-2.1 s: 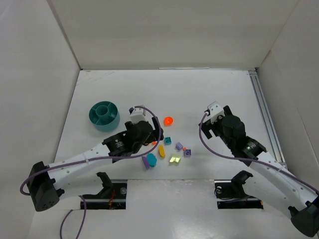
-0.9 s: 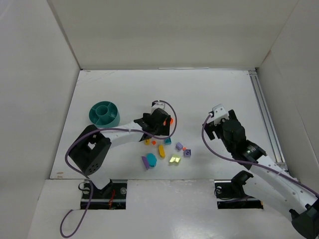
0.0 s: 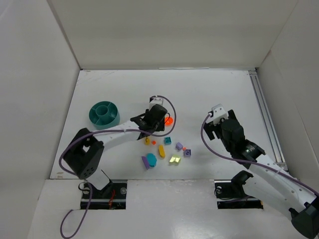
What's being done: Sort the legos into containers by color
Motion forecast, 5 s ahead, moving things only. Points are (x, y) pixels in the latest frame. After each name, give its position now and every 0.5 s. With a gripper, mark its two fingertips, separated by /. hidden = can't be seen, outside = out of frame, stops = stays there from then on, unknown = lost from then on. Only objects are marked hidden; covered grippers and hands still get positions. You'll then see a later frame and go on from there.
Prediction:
robot's left gripper: (155, 124)/(161, 124) (99, 106)/(104, 101) (88, 111)/(92, 106) (88, 113)/(91, 108) (86, 114)/(94, 103) (117, 109)/(133, 99) (135, 121)/(153, 117) (136, 123)/(153, 119) (136, 123)/(153, 120) (138, 124)/(155, 121) (161, 132)/(171, 138)
robot's right gripper: (210, 126)/(227, 117) (209, 127)/(226, 118) (208, 129)/(224, 120) (209, 129)/(224, 120) (208, 130)/(223, 120) (188, 149)/(195, 135) (179, 169)/(182, 154) (172, 164)/(176, 154) (173, 166)/(178, 154) (176, 164)/(178, 158) (174, 145)/(177, 138)

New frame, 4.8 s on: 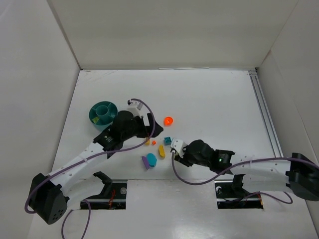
pale lime brick: hidden (173, 138) (170, 137) (170, 136) hidden hidden hidden hidden hidden (93, 117) (93, 117)
pale lime brick: hidden (177, 139) hidden hidden hidden hidden hidden hidden hidden (182, 125) (179, 126)
robot's left gripper: (148, 128)/(163, 129) (166, 134)/(173, 141) (169, 136)/(173, 141) (172, 138)/(174, 140) (151, 120)/(155, 120) (94, 112)/(98, 108) (86, 112)/(89, 107) (88, 115)/(92, 110) (85, 117)/(95, 106) (124, 103)/(138, 100) (166, 120)/(175, 128)
robot's right gripper: (176, 158)/(178, 151) (174, 142)/(176, 134) (171, 142)/(173, 134) (170, 141)/(172, 133) (180, 140)/(182, 133) (184, 134)/(187, 127) (187, 124)/(190, 118) (187, 123)/(190, 118) (186, 124)/(188, 118) (180, 127)/(182, 119) (174, 129)/(175, 121)

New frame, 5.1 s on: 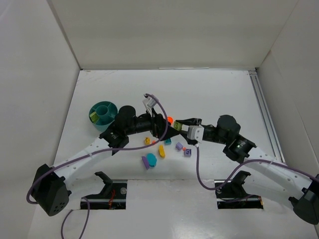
pale lime brick: (178, 126) hidden hidden hidden hidden hidden hidden (93, 114) stops
robot's left gripper: (170, 123)/(179, 131) (173, 122)/(180, 126) (175, 122)/(179, 124) (161, 110)/(166, 110) (96, 105)/(100, 101) (83, 112)/(87, 108) (86, 110)/(90, 106) (86, 111)/(92, 105) (82, 109)/(95, 95) (124, 111)/(140, 104) (138, 127)/(155, 124)
robot's right gripper: (174, 129)/(175, 121) (172, 130)/(173, 122) (172, 127)/(174, 119) (173, 128)/(181, 109) (191, 120)/(202, 105) (192, 123)/(203, 109) (192, 123)/(203, 109) (192, 124)/(202, 110) (192, 124)/(201, 110) (183, 145)/(190, 129) (183, 155)/(195, 146)

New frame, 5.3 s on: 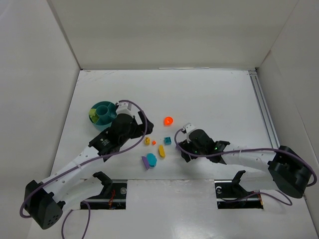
robot's left gripper: (136, 128)/(153, 125) (135, 128)/(152, 124) (126, 129)/(142, 120) (96, 128)/(102, 110) (91, 133)/(95, 114) (91, 131)/(95, 113) (91, 131)/(95, 112) (91, 130)/(96, 112) stops
robot's right gripper: (182, 156)/(191, 149) (187, 155)/(193, 151) (178, 133)/(184, 126) (131, 109)/(135, 101) (107, 115)/(111, 107) (106, 115)/(110, 108) (104, 119)/(111, 109) (107, 119)/(110, 114) (106, 116)/(109, 110) (102, 115)/(108, 107) (101, 117)/(108, 107)

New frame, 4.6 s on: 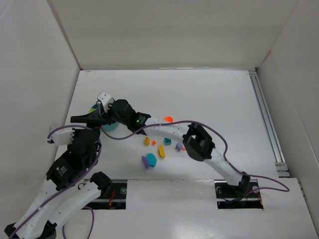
robot's left gripper: (92, 129)/(97, 111) (93, 128)/(98, 111) (118, 120)/(134, 109) (164, 143)/(183, 142) (174, 149)/(191, 145) (175, 146)/(187, 142) (177, 148)/(184, 146) (174, 145)/(178, 144) (125, 120)/(128, 117) (97, 118)/(99, 113) (99, 118)/(101, 114)
robot's right gripper: (102, 115)/(108, 107) (104, 117)/(111, 107) (158, 103)/(173, 90) (219, 127)/(238, 124) (226, 133)/(246, 131) stops

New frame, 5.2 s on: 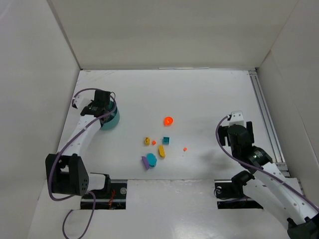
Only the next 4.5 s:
teal rounded brick: (152, 160) (152, 160) (152, 160) (152, 160) (152, 160) hidden hidden hidden (174, 144) (177, 139)
robot's left gripper: (100, 120)/(103, 114) (100, 120)/(106, 109) (133, 139)/(145, 133) (144, 162)/(152, 159) (140, 174)/(149, 171) (144, 167)/(151, 165) (147, 163)/(150, 163) (158, 162)/(161, 163) (167, 150)/(170, 151) (168, 144)/(171, 145)
robot's right gripper: (225, 134)/(244, 131) (225, 134)/(244, 131) (219, 135)/(237, 129) (216, 135)/(233, 128) (215, 135)/(232, 128) (215, 135)/(232, 128) (215, 135)/(232, 128) (204, 137)/(218, 126) (182, 145)/(186, 132) (180, 146)/(182, 133)

